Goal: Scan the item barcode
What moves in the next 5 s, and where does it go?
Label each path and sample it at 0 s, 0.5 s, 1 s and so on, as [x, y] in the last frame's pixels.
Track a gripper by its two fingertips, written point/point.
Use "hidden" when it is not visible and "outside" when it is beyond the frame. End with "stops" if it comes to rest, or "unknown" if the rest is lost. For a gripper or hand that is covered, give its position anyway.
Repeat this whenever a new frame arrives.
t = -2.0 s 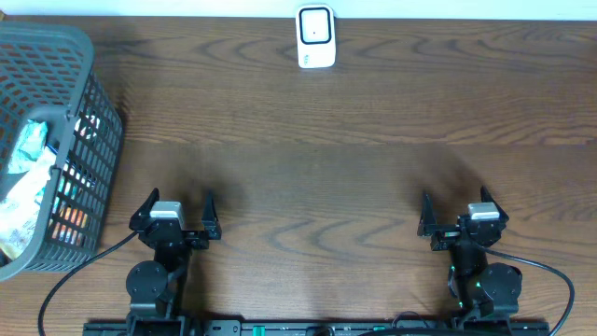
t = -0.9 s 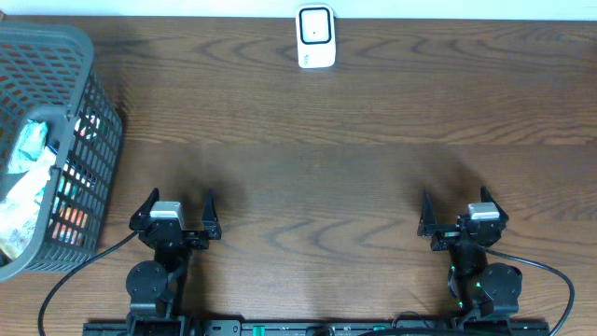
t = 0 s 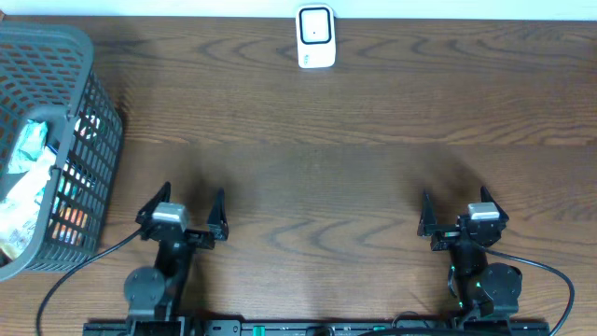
teal tissue pack: [55, 191] [55, 191] [55, 191] [55, 191] [55, 191] [55, 191] [55, 191] [55, 191] hidden [138, 34] [201, 68]
robot's left gripper: [168, 184]/[215, 187] [110, 133]/[177, 137] outside/[51, 41] outside [14, 212]/[34, 171] [38, 227]/[57, 190] [37, 214]/[54, 187] [47, 206]/[51, 198] [23, 175]/[24, 173] [13, 63]/[14, 60] [247, 62]/[249, 61]

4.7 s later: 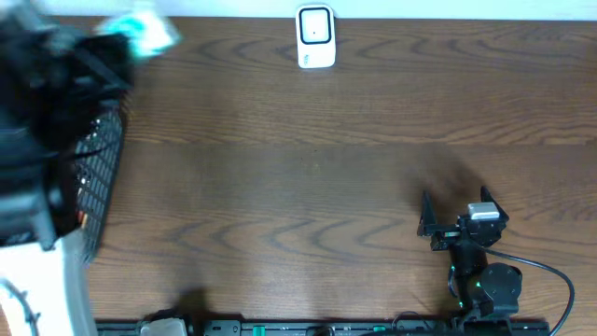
teal tissue pack: [138, 34] [243, 91] [348, 147] [344, 145] stops
orange tissue pack: [70, 225] [70, 225] [70, 225] hidden hidden hidden [70, 225] hidden hidden [75, 71] [176, 101]
robot's left gripper: [130, 43]/[131, 41] [290, 92]/[292, 91] [325, 131]/[358, 125] [175, 40]/[222, 19] outside [46, 224]/[61, 183] [71, 234]/[84, 205] [75, 226]/[76, 224] [7, 153]/[7, 150] [48, 84]/[50, 81] [253, 96]/[255, 95]

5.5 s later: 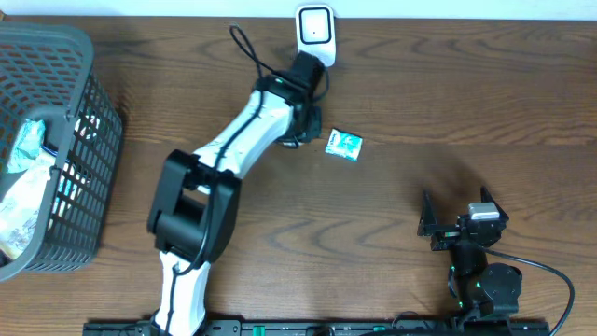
orange tissue pack: [295, 136] [316, 144] stops
robot's left gripper: [300, 133]/[302, 133] [318, 146]/[347, 144] [286, 69]/[327, 63] outside/[7, 64] [8, 214]/[22, 164] [51, 225]/[45, 183] [53, 231]/[42, 191] [47, 236]/[34, 196] [39, 213]/[38, 210] outside [10, 212]/outside

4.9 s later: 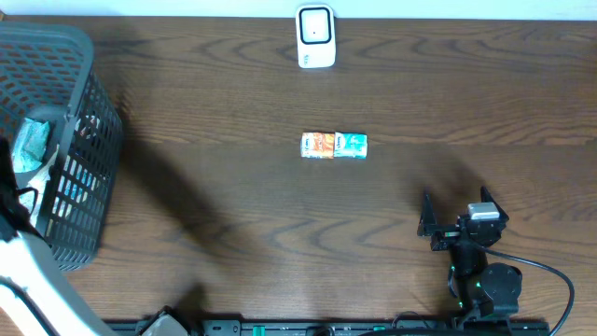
white snack bag: [45, 200] [45, 200] [43, 200] [45, 173] [61, 94] [129, 107] [217, 153] [252, 172] [253, 171] [261, 155] [275, 132]
robot's left gripper: outside [56, 228]/[44, 185] [50, 218]/[42, 189] [9, 185]/[9, 184] outside [227, 100]/[229, 100] [264, 144]/[276, 146] [186, 136]/[232, 126] [214, 170]/[254, 160] [256, 138]/[257, 138] [267, 117]/[272, 115]

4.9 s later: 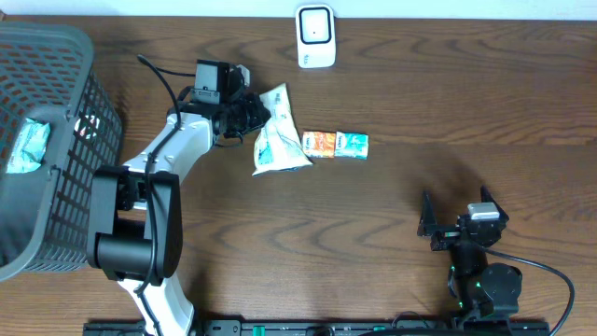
mint green wipes packet: [29, 147] [29, 147] [29, 147] hidden hidden hidden hidden hidden hidden [248, 28] [341, 84]
robot's left gripper: [266, 115]/[268, 114] [236, 112]/[257, 103] [5, 67]/[45, 35] outside outside/[39, 142] [14, 153]/[53, 147] [18, 154]/[46, 149] [27, 144]/[29, 143] outside [269, 27]/[271, 26] [383, 89]/[393, 88]

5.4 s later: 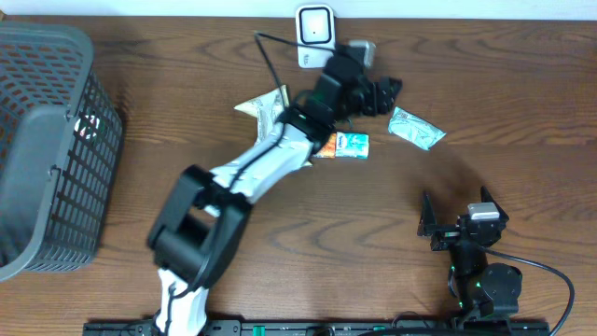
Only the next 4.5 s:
dark packet with round white logo: [87, 127] [87, 127] [87, 127] [87, 127] [87, 127] [87, 127] [82, 124] [61, 109] [40, 94] [22, 82]
robot's left gripper: [365, 76]/[396, 76] outside outside [18, 131]/[61, 119] [58, 125]/[97, 121] [71, 117]/[107, 116] [80, 125]/[117, 124] [71, 140]/[94, 133] [64, 146]/[82, 136] outside/[19, 78]

